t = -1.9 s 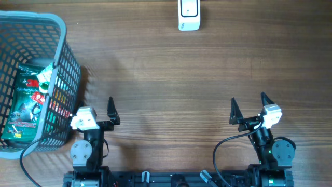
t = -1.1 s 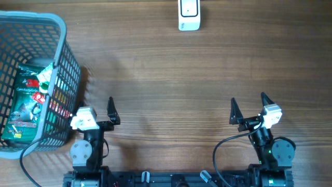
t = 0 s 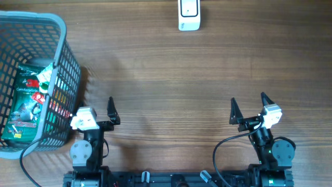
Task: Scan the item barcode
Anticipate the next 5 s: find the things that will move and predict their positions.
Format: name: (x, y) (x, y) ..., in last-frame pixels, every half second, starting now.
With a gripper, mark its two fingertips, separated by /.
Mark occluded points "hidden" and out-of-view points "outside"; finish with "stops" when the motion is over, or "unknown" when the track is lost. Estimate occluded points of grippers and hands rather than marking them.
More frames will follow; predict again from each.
red sauce bottle with yellow label and green cap: (53, 94) (53, 94) (53, 94) hidden (53, 94) (53, 94) (54, 94) (54, 94) (23, 64) (85, 46) (151, 62)
robot's left gripper: (82, 101)/(110, 98) (81, 100)/(109, 97) (87, 94)/(116, 97) (59, 53)/(95, 51) (12, 49)/(41, 25) (13, 102)/(18, 70) (42, 106)/(50, 81) (53, 99)/(55, 90) (16, 73)/(18, 61) (71, 56)/(77, 44) (151, 64)/(161, 59)

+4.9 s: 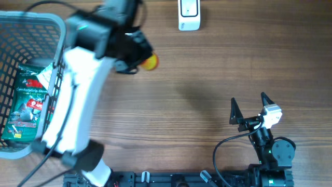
red sauce bottle with yellow label and green cap: (146, 60) (172, 69) (177, 72) (179, 77) (181, 80) stops
robot's left gripper: (136, 62)/(146, 56) (166, 67)/(175, 63) (173, 71)/(182, 66) (177, 83)/(190, 72) (172, 86)/(191, 69) (116, 49)/(138, 25) (17, 85)/(19, 50) (26, 115)/(30, 85) (41, 136)/(46, 110) (50, 139)/(54, 115) (51, 136)/(53, 113)

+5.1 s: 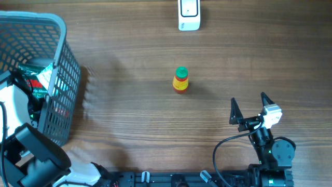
small jar with green lid: hidden hidden (12, 69) (55, 60) (119, 63) (150, 73) (157, 83) (157, 85) (160, 88) stops
robot's left gripper: (51, 134)/(53, 115) (42, 124)/(44, 106) (8, 93)/(3, 67) (44, 76)/(44, 51) (112, 69)/(126, 51) (138, 75)/(153, 64) (144, 88)/(158, 79) (146, 88)/(161, 78) (150, 91)/(170, 79) (143, 74)/(168, 60) (93, 43)/(99, 36)

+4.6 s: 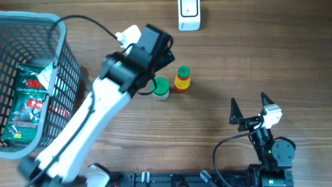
red coffee stick sachet: (48, 109) (48, 109) (48, 109) (48, 109) (48, 109) (48, 106) (34, 94) (15, 57) (110, 35) (187, 51) (211, 79)
robot's left gripper: (137, 66)/(162, 51) (73, 39)/(78, 31) outside (12, 102)/(13, 73) (35, 112)/(41, 94) (47, 110)/(48, 109) (25, 94)/(25, 93) outside (94, 21)/(94, 21) (204, 40)/(204, 40) (216, 76)/(216, 76)

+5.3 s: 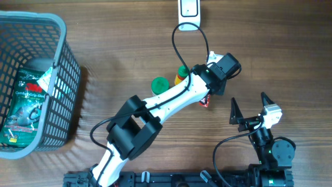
light teal wipes packet: (53, 84) (53, 84) (53, 84) (53, 84) (53, 84) (53, 84) (53, 84) (53, 84) (37, 69) (39, 41) (120, 15)
robot's left gripper: (211, 83)/(211, 83) (203, 84)/(208, 86) (207, 69)/(215, 71) (119, 20)/(150, 15) outside (20, 95)/(25, 70) (40, 101)/(48, 77) (58, 95)/(68, 75) (60, 91)/(64, 83) (18, 54)/(20, 44) (123, 24)/(129, 19)

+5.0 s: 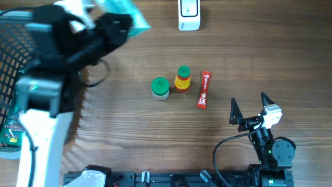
light teal wipes packet: (120, 15) (189, 57) (225, 89) (217, 101) (215, 102) stops
robot's left gripper: (123, 24)/(129, 19) (214, 57)/(224, 57) (220, 92)/(229, 93) (210, 98)/(222, 99) (192, 99)/(205, 100) (125, 57)/(158, 50) outside (28, 112)/(11, 91) (47, 112)/(27, 101) (40, 116)/(38, 115) (45, 113)/(45, 113)

